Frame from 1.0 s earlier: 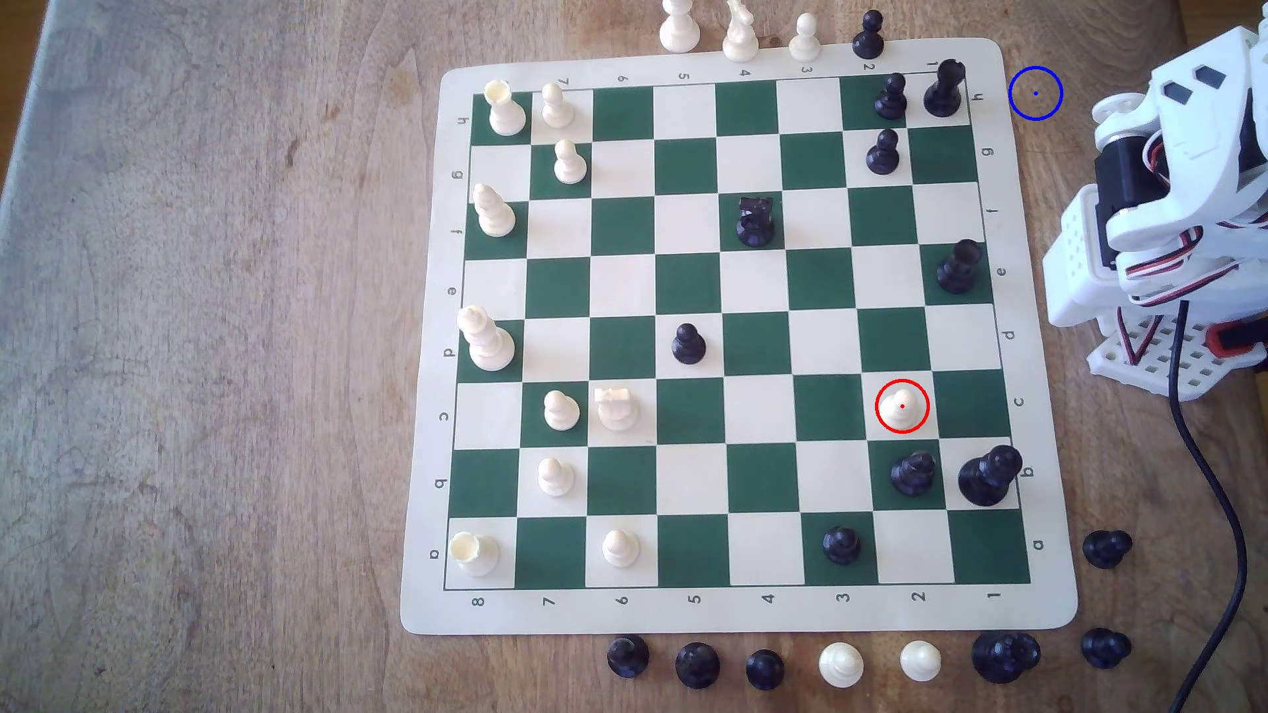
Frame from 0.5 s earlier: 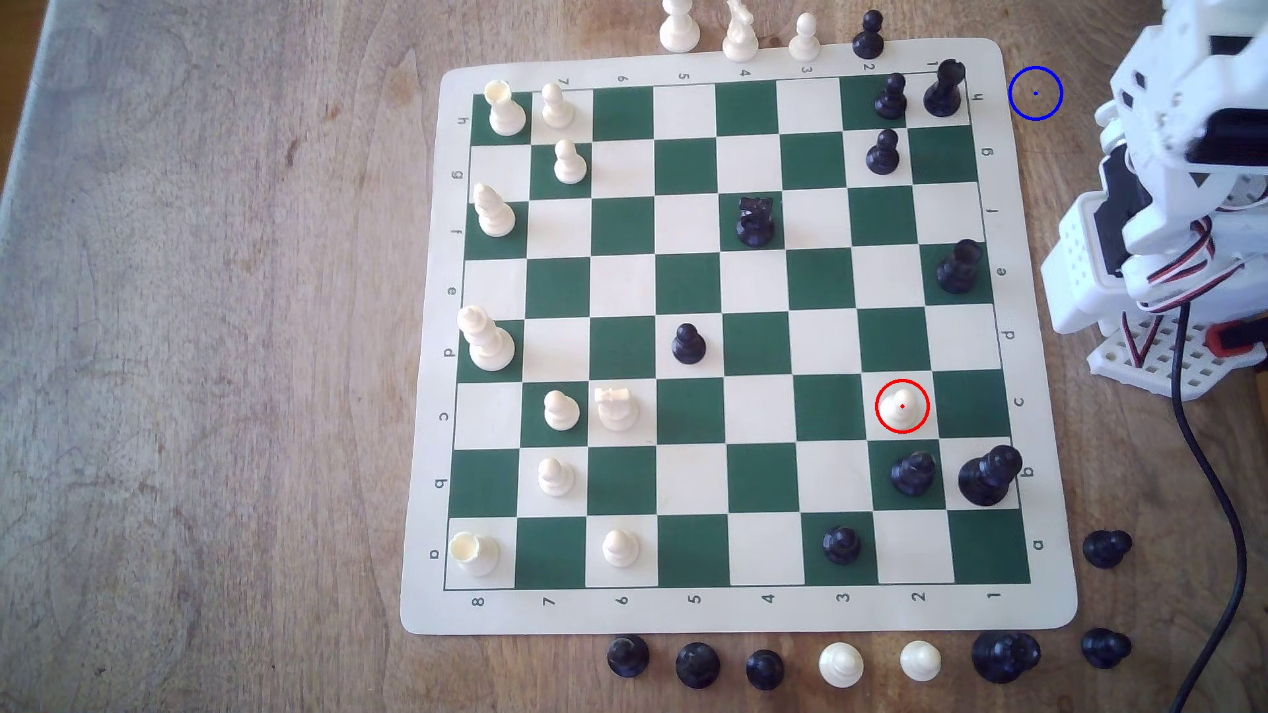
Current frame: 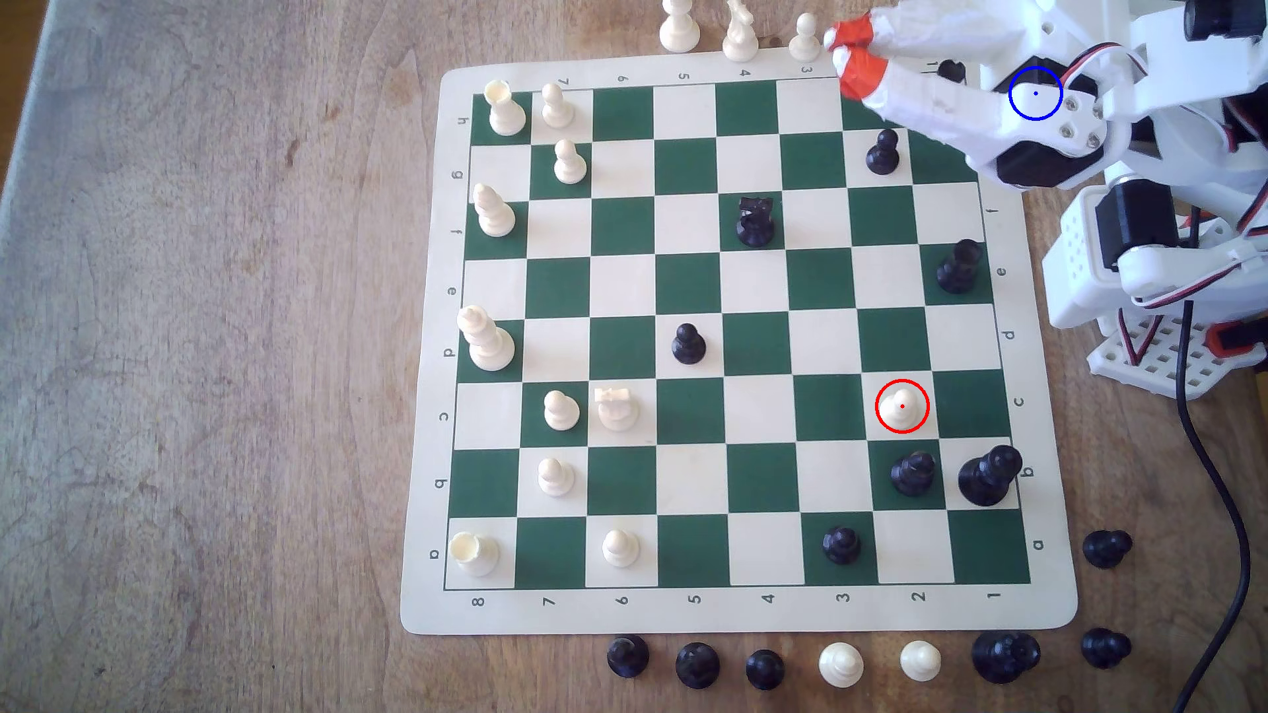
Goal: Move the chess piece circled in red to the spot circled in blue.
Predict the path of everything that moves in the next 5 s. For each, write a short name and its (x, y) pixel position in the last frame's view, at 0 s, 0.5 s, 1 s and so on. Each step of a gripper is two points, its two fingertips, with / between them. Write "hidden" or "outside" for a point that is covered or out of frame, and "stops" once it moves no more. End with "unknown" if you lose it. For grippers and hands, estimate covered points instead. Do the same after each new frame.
white pawn: (901, 408) (901, 408) (901, 408) (901, 408) hidden hidden hidden hidden hidden hidden (944, 114)
gripper: (799, 71)/(799, 71) (864, 307)/(874, 321) (935, 339)/(952, 354) (902, 364)/(917, 379) (900, 389)/(918, 406) (892, 398)/(910, 415) (882, 406)/(901, 424) (884, 406)/(899, 419) (896, 396)/(905, 405) (857, 260)/(860, 272) (943, 91)/(937, 100)

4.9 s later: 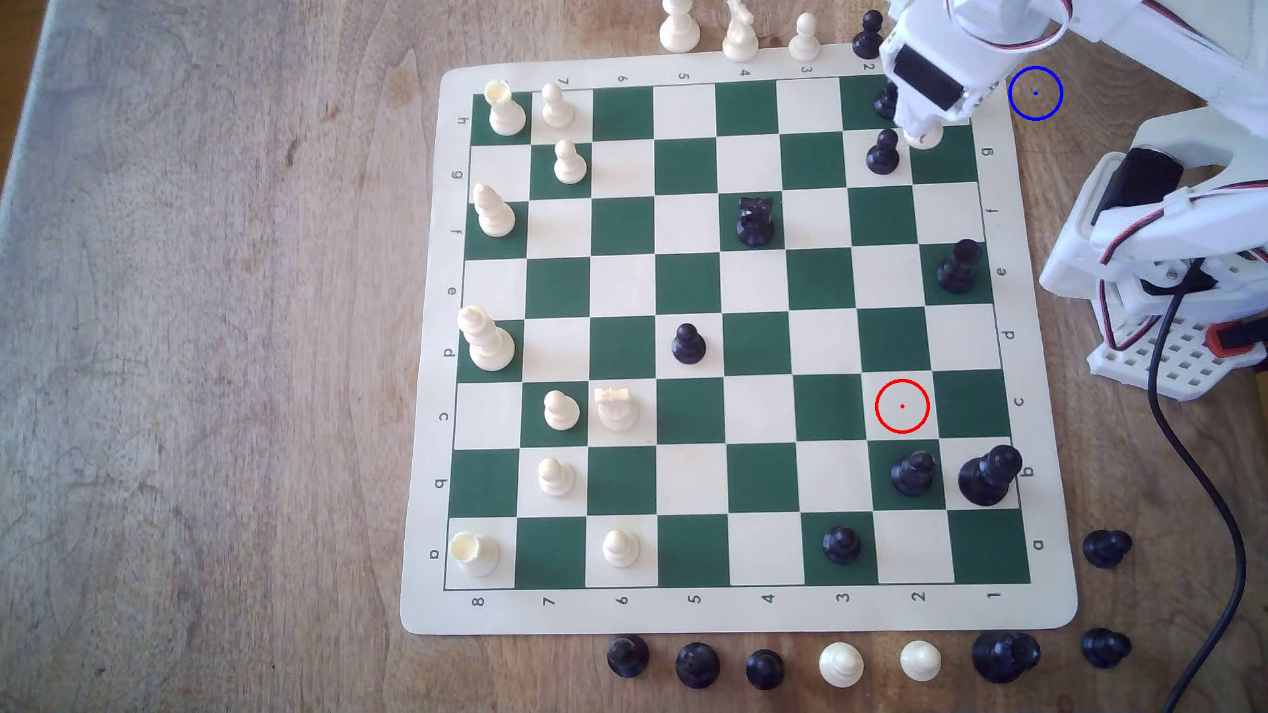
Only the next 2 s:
white pawn: (923, 129) (1028, 55) (1034, 77) stops
gripper: (924, 111)/(919, 121) (1040, 46)/(1030, 51) (1045, 55)/(1035, 58) (1039, 56)/(1029, 59) (1036, 62)/(1026, 66)

